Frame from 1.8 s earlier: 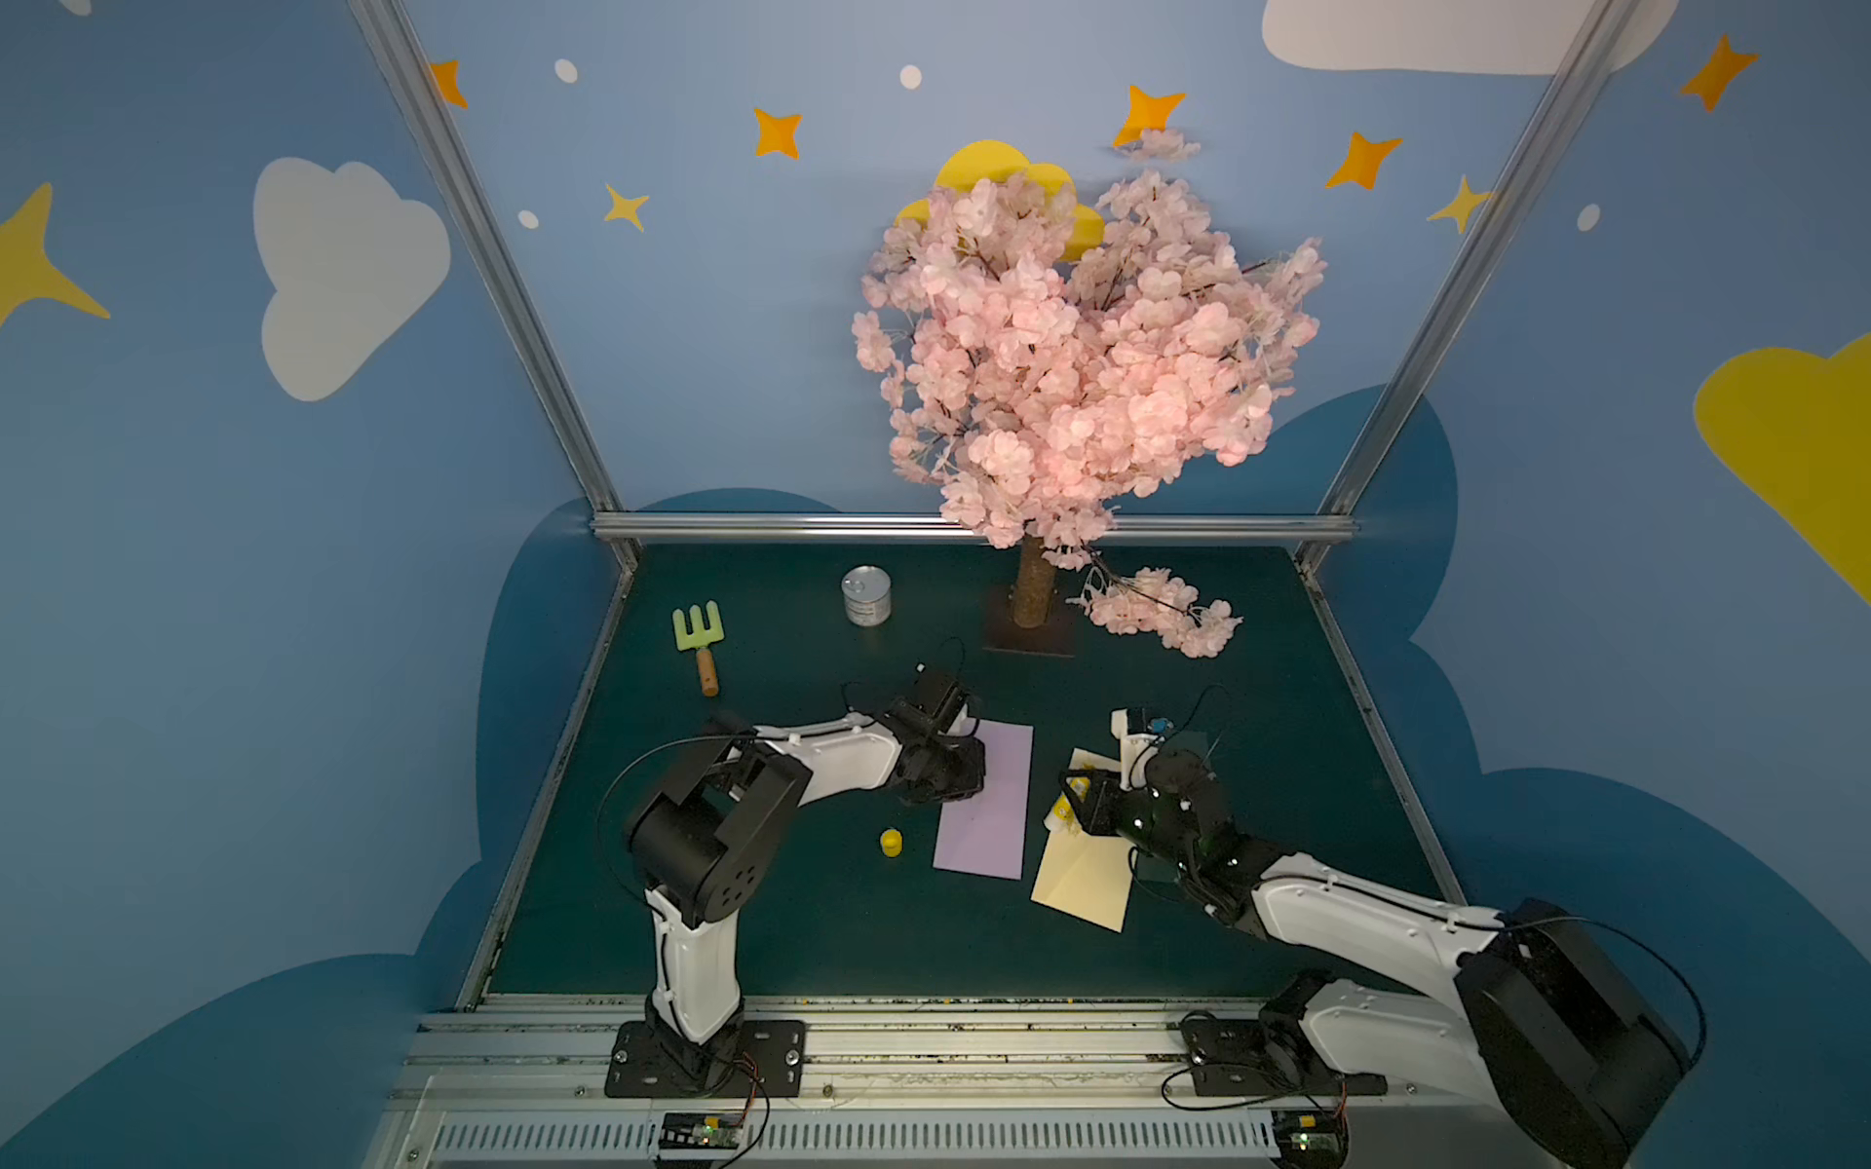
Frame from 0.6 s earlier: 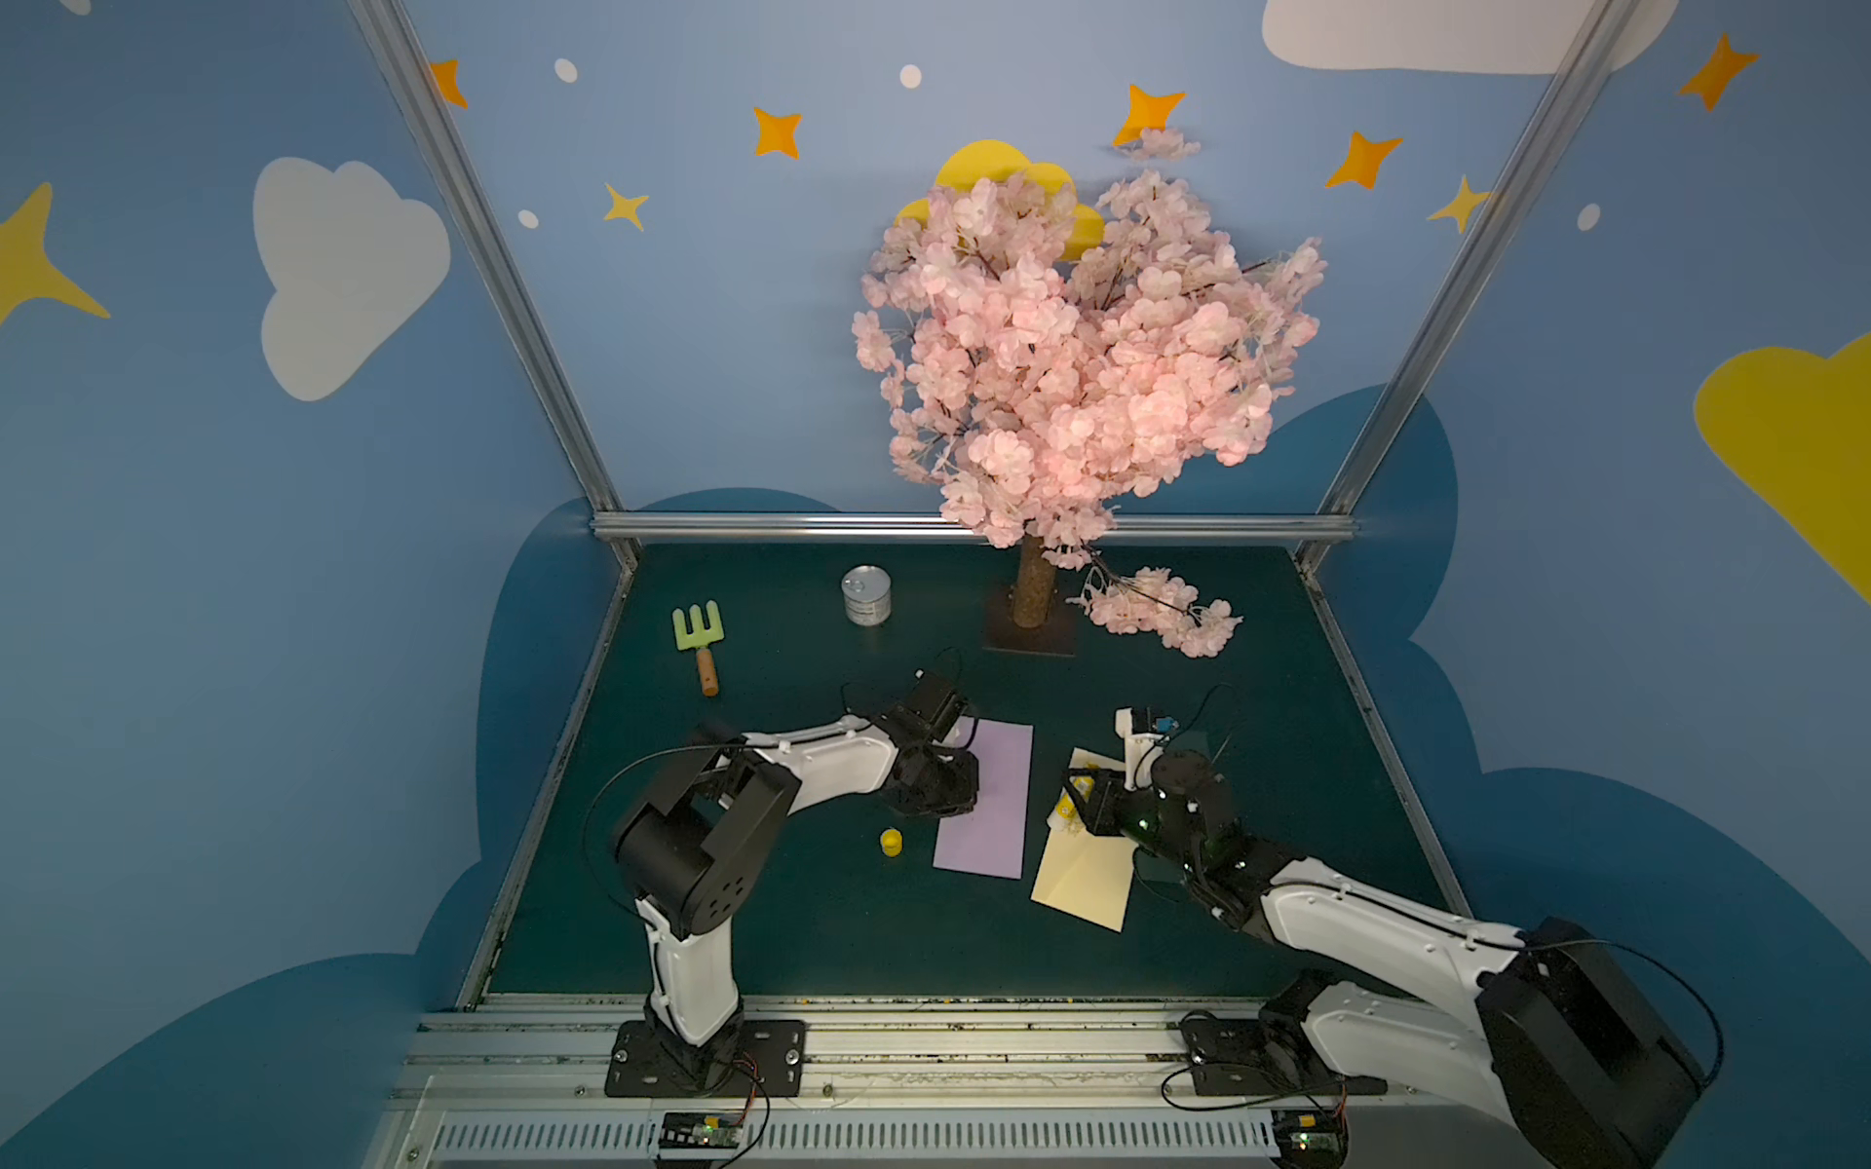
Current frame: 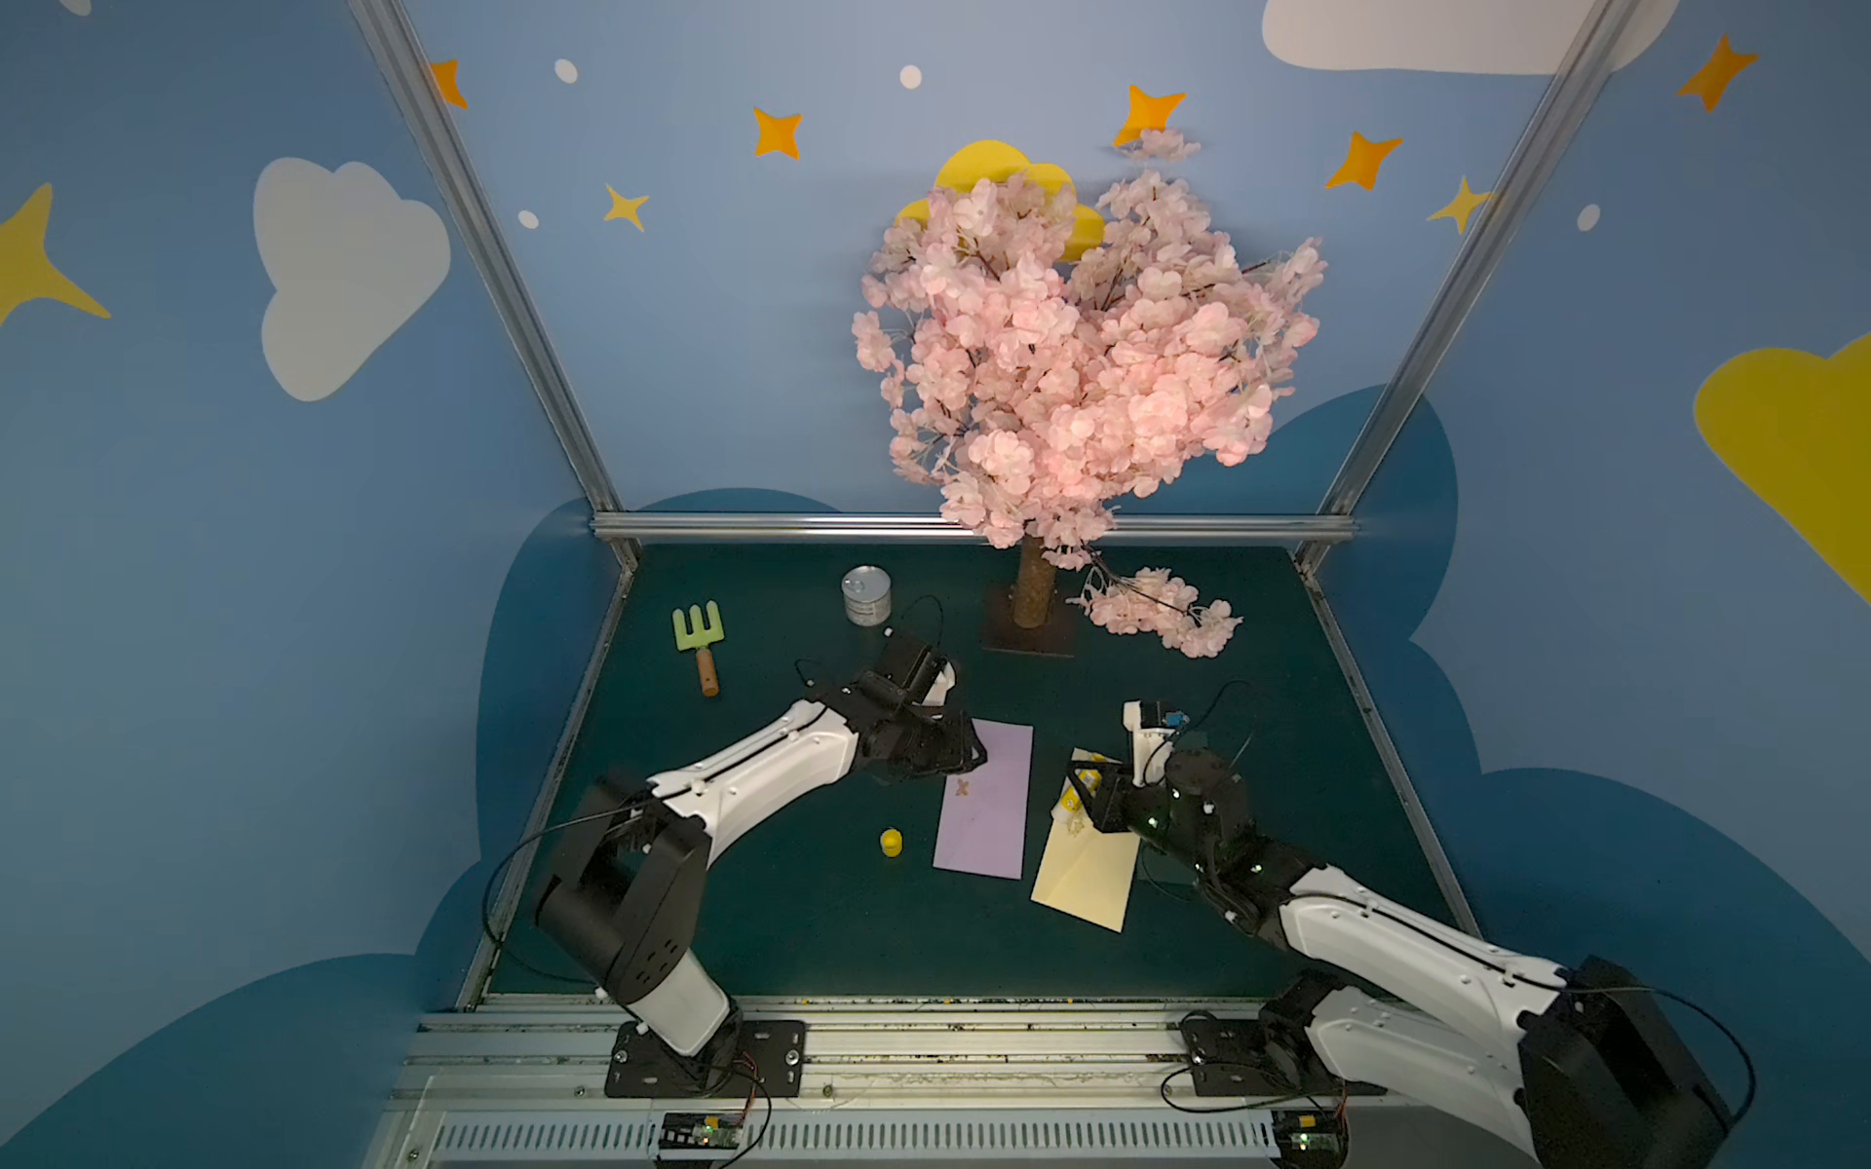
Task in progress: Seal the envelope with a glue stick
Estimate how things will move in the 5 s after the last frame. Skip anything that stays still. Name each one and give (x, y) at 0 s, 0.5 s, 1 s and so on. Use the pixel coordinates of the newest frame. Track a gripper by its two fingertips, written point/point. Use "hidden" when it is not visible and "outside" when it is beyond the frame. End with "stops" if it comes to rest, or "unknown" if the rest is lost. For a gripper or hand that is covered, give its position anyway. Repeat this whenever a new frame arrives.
yellow glue stick: (1076, 789) (1085, 772) (1068, 780) (1059, 783) (1060, 787) (1061, 789) (1061, 789) (1063, 794) (1055, 787) (1041, 769) (1032, 776)
robot's left gripper: (957, 759)/(985, 756) (985, 777)/(1031, 780) (1033, 787)/(1069, 813) (1064, 796)/(1074, 804) (1069, 802)/(1077, 807) (1072, 801)/(1079, 806) (1074, 800)/(1080, 806) (1074, 809)/(1080, 814) (1080, 809)/(1079, 812) (1051, 780)/(1059, 784) (1034, 788)/(1045, 794)
robot's right gripper: (1071, 764)/(1082, 764) (1077, 745)/(1088, 746) (1049, 754)/(1058, 757) (1042, 764)/(1050, 768) (1045, 743)/(1065, 756) (1060, 744)/(1064, 751) (1060, 746)/(1060, 748) (1063, 754)/(1062, 755) (1069, 756)/(1063, 750) (1061, 713)/(1063, 715) (1037, 742)/(1051, 749)

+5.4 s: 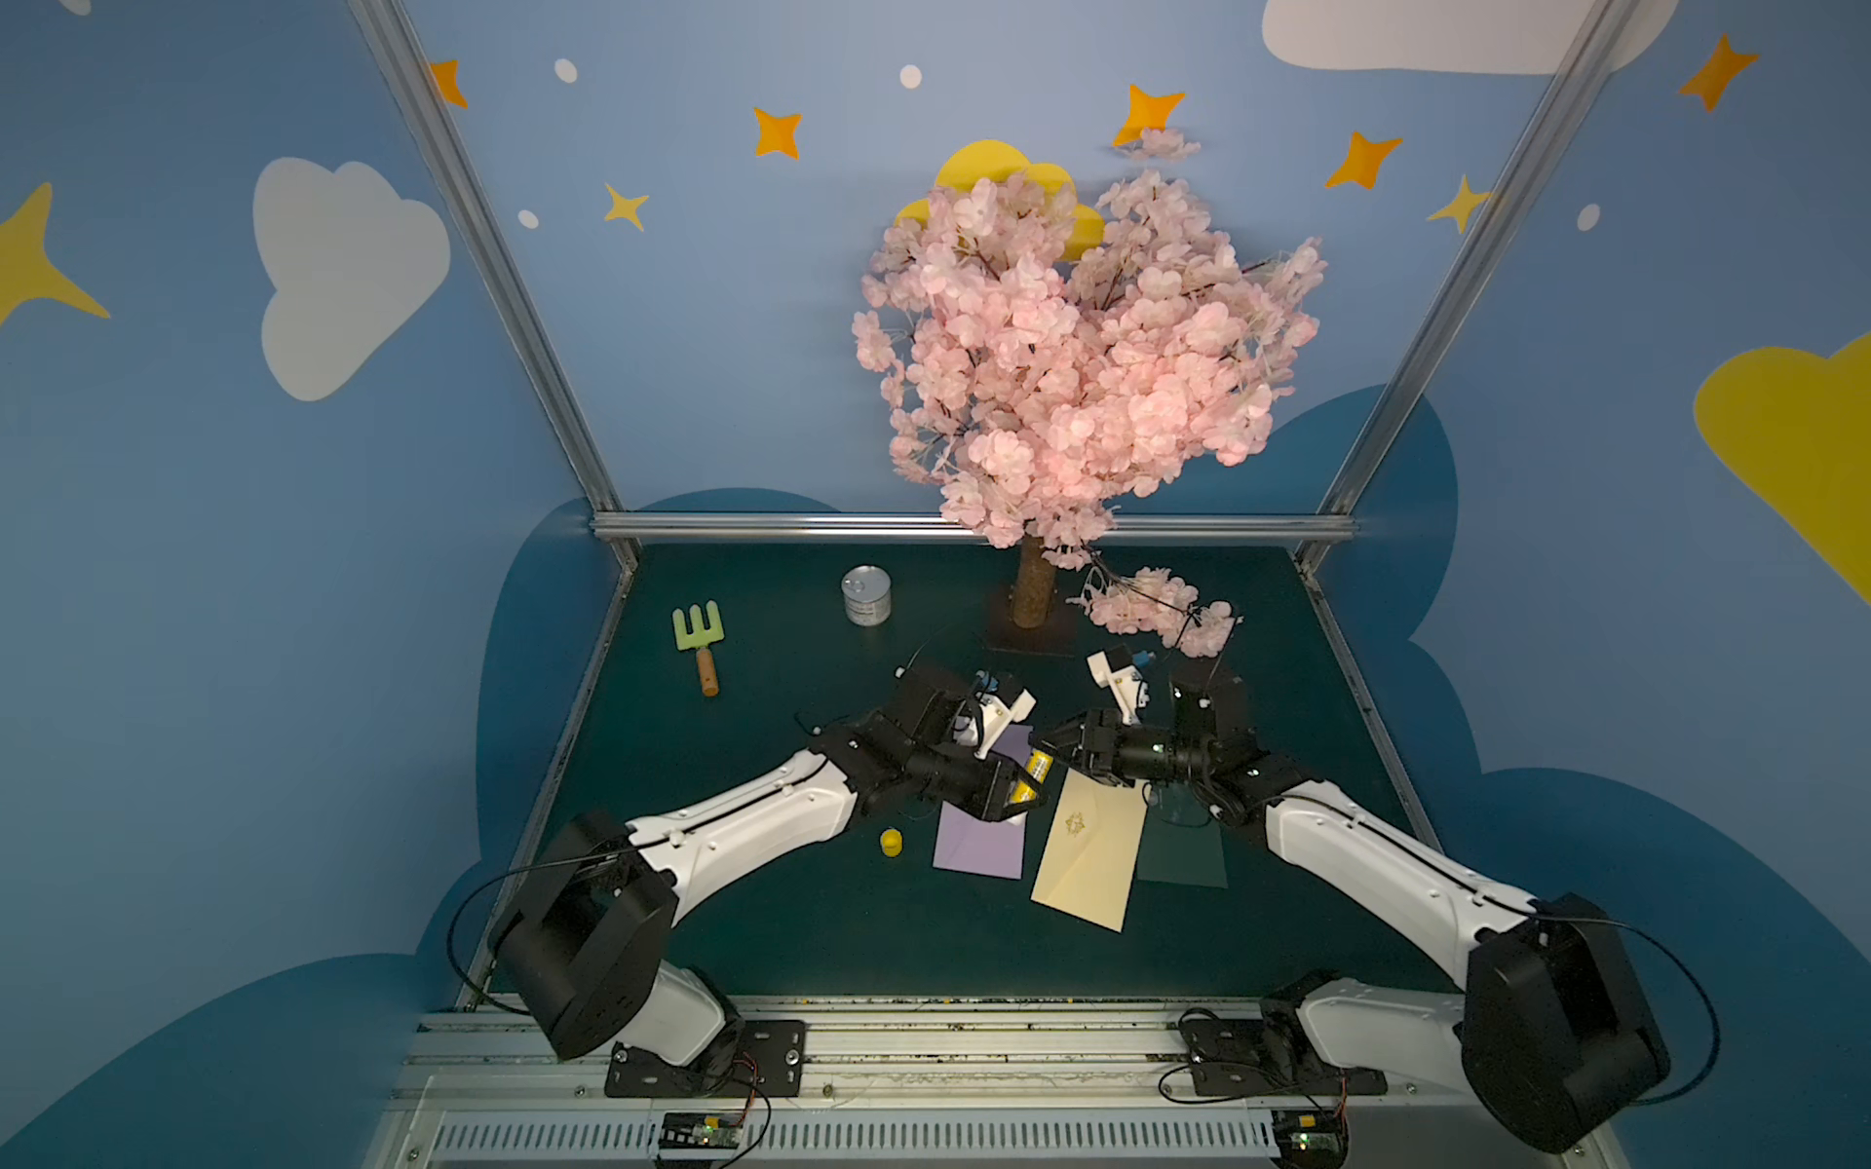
yellow glue stick: (1029, 777) (1032, 777) (1026, 789) (1007, 767) stops
robot's left gripper: (1036, 790)/(1047, 795) (1038, 791)/(1048, 796) (1038, 798)/(1042, 802) (1023, 781)/(1028, 785) (1006, 773)/(1016, 778) (1004, 782)/(1015, 787) (1009, 775)/(1016, 778) (1011, 768)/(1013, 771) (1006, 765)/(1014, 770) (1006, 773)/(1015, 777) (1016, 778)/(1020, 781)
robot's right gripper: (1032, 739)/(1045, 747) (1031, 738)/(1037, 741) (1039, 749)/(1037, 745) (1044, 731)/(1038, 728) (1017, 729)/(1030, 740) (1008, 732)/(1013, 736) stops

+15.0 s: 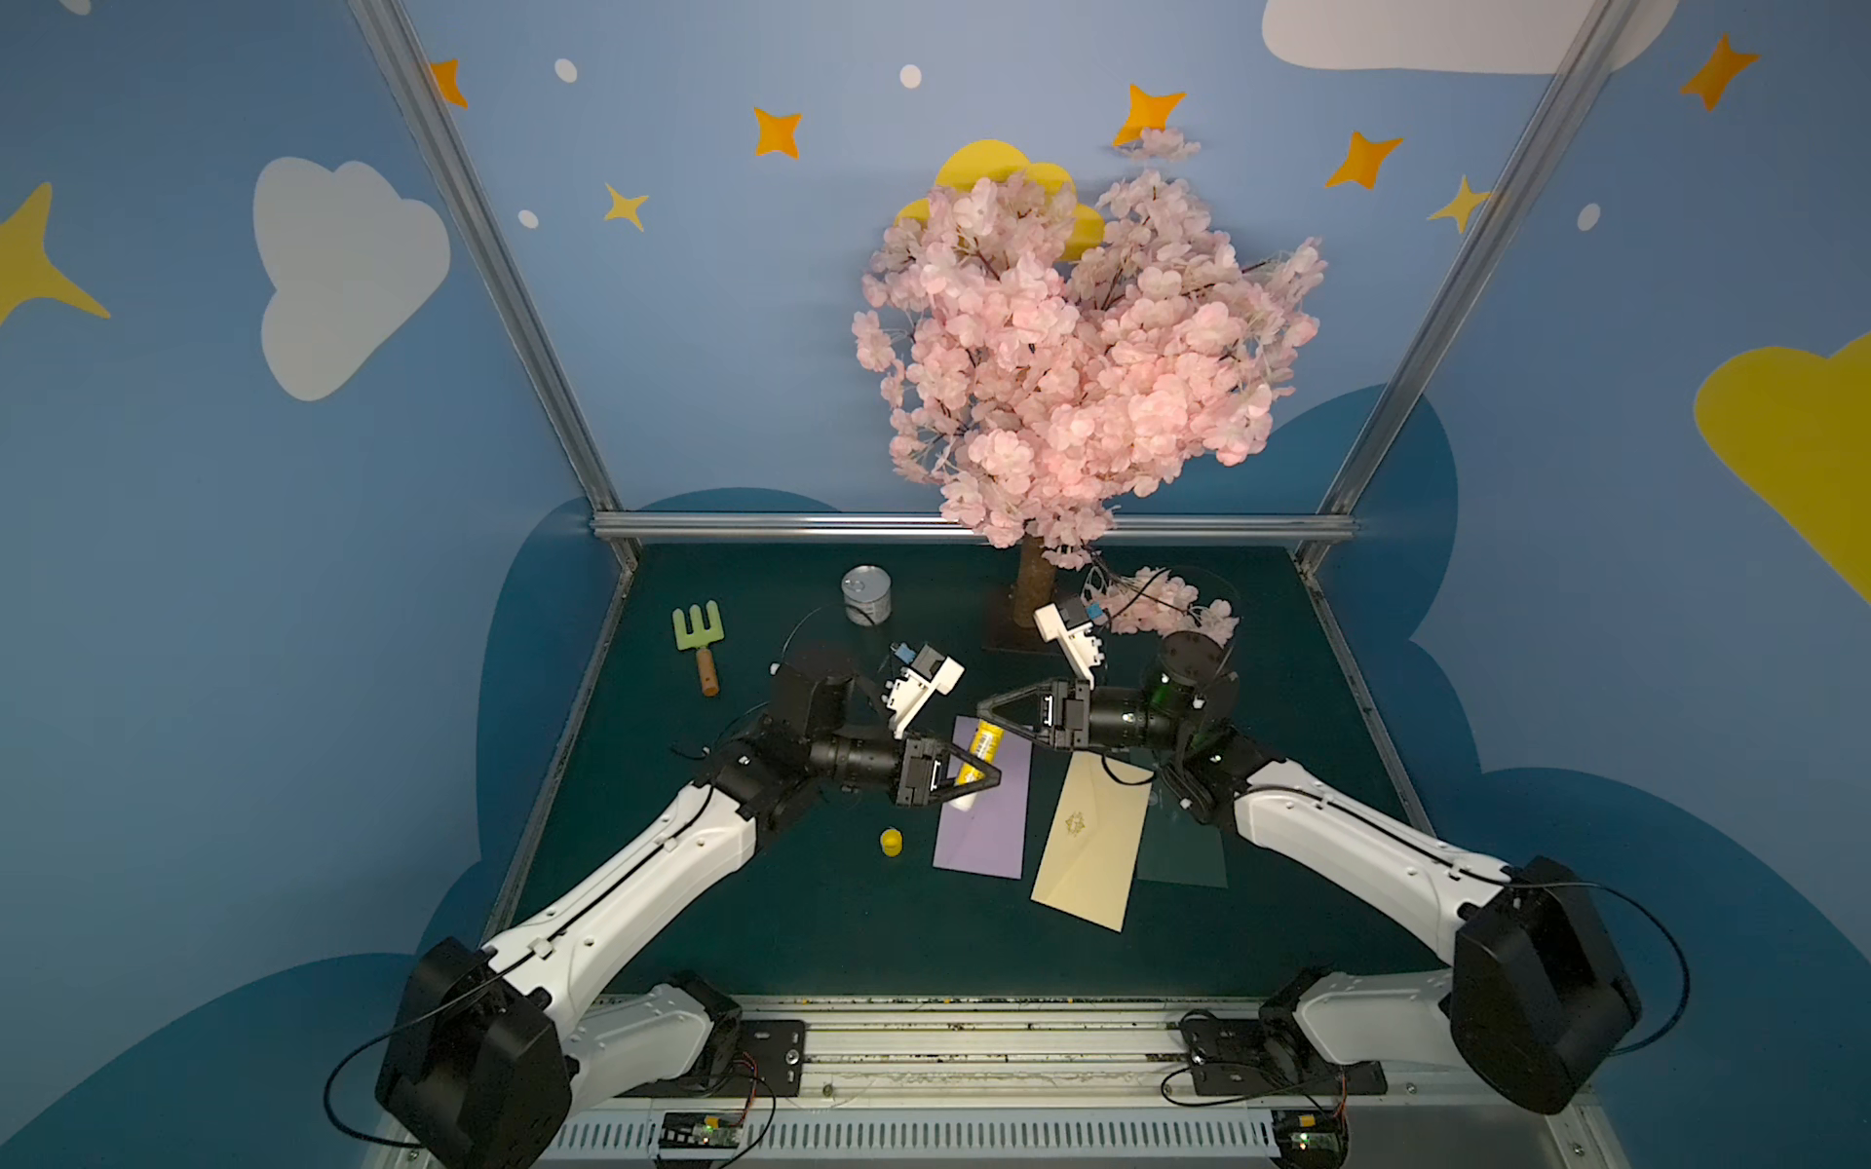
yellow glue stick: (976, 763) (976, 763) (971, 757) (979, 755) (987, 755) (925, 813) (891, 812) (889, 815) (892, 812) (883, 833) (882, 838)
robot's left gripper: (990, 769)/(995, 773) (994, 775)/(995, 780) (988, 765)/(992, 771) (977, 761)/(993, 775) (854, 777)/(901, 769) (779, 832)/(828, 795) stops
robot's right gripper: (979, 714)/(978, 714) (995, 730)/(981, 719) (972, 734)/(967, 730) (966, 728)/(964, 726) (980, 725)/(989, 721) (899, 813)/(908, 801) (871, 798)/(881, 787) (874, 800)/(883, 789) (876, 797)/(885, 787) (866, 834)/(873, 819) (870, 837)/(879, 822)

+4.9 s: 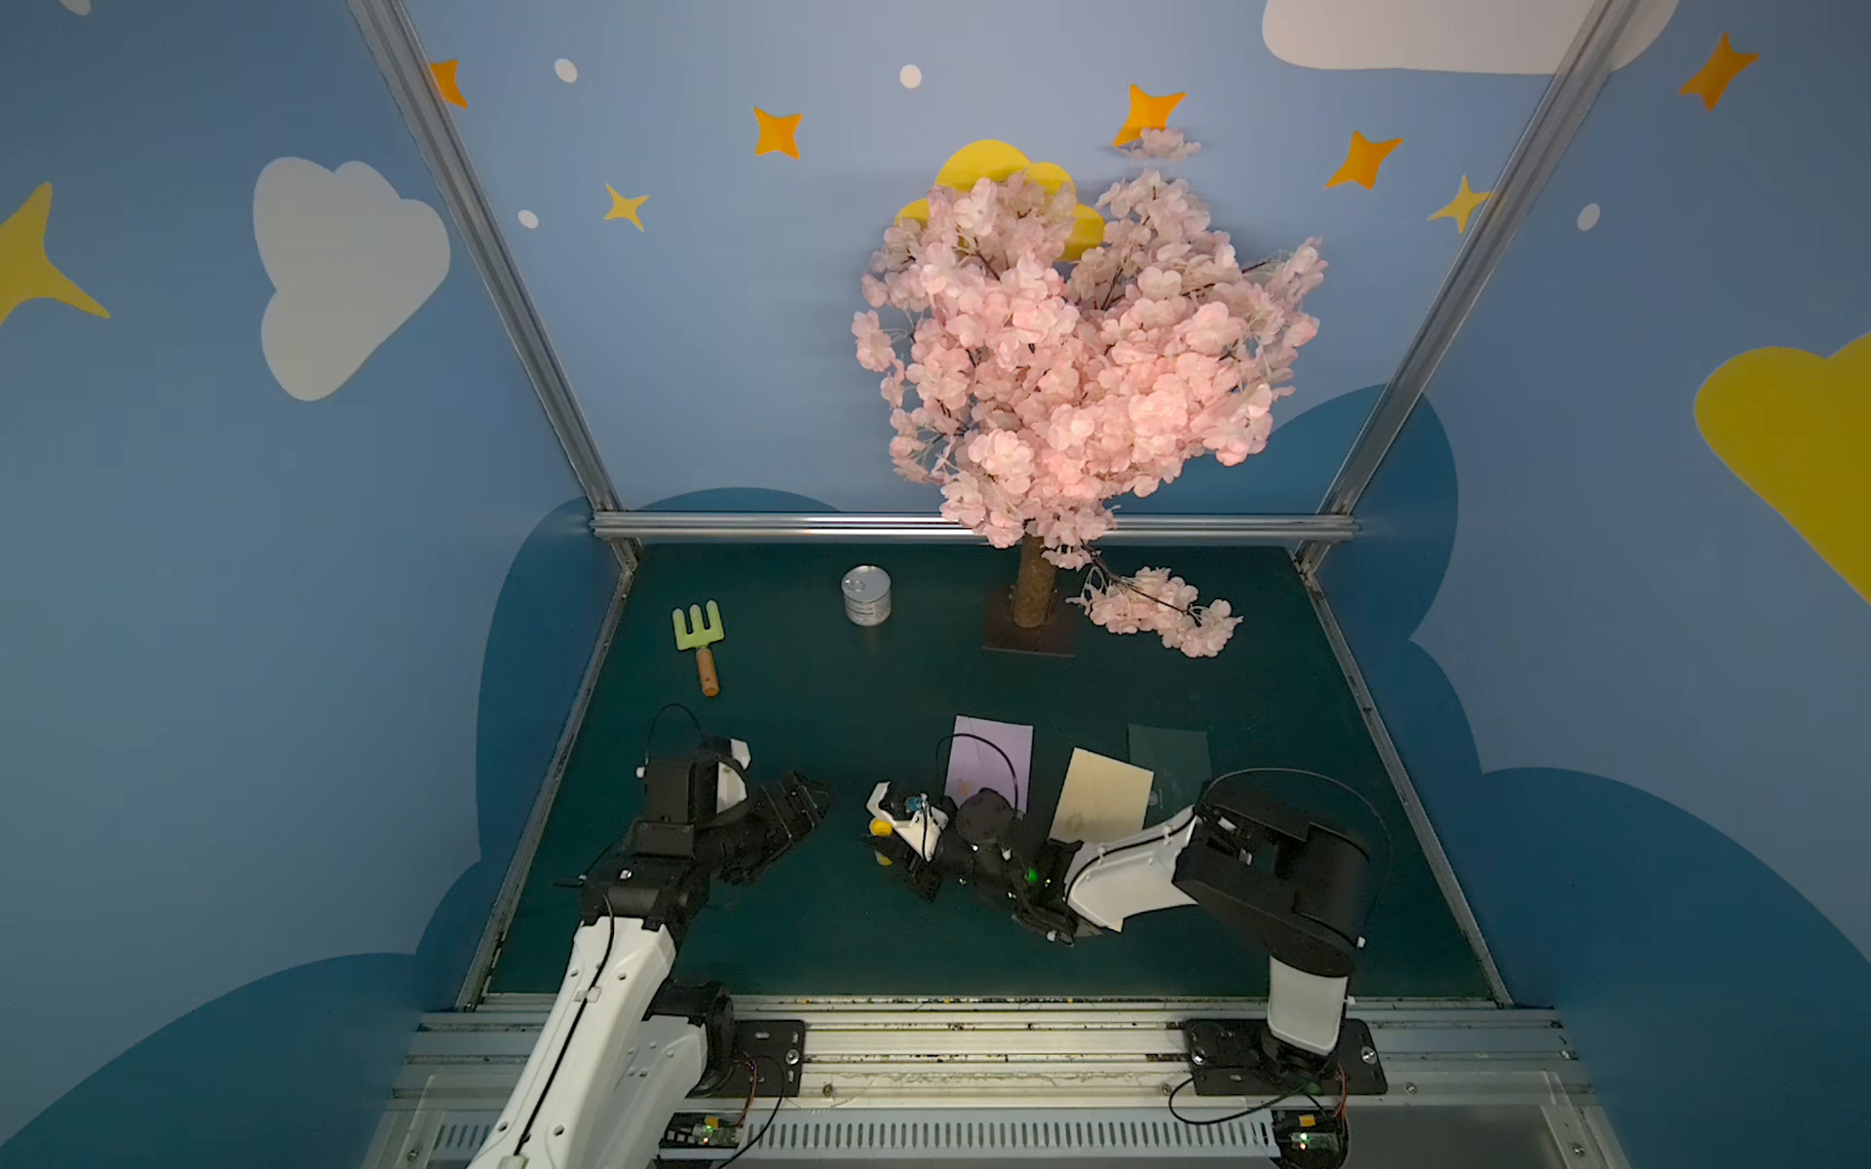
yellow glue stick: (883, 839) (880, 833) (883, 836) (881, 836) (919, 815) (984, 785) (1163, 822) (1249, 819) stops
yellow glue cap: (883, 856) (883, 853) (883, 853) (883, 855) (920, 841) (977, 819) (1154, 855) (1247, 849) stops
robot's left gripper: (789, 829)/(834, 792) (789, 829)/(833, 792) (787, 829)/(832, 793) (780, 826)/(828, 790) (780, 827)/(828, 791) (784, 819)/(831, 784) (788, 821)/(836, 787) (790, 799)/(840, 766) (802, 761)/(851, 728) (806, 748)/(855, 716) (806, 737)/(855, 706)
robot's right gripper: (869, 839)/(877, 823) (867, 831)/(876, 816) (878, 838)/(888, 824) (877, 837)/(887, 824) (909, 809)/(921, 797) (960, 755)/(970, 752) (1154, 801)/(1170, 803) (1247, 804)/(1265, 806) (1240, 805)/(1261, 807) (1229, 807)/(1267, 811) (1234, 767)/(1288, 777)

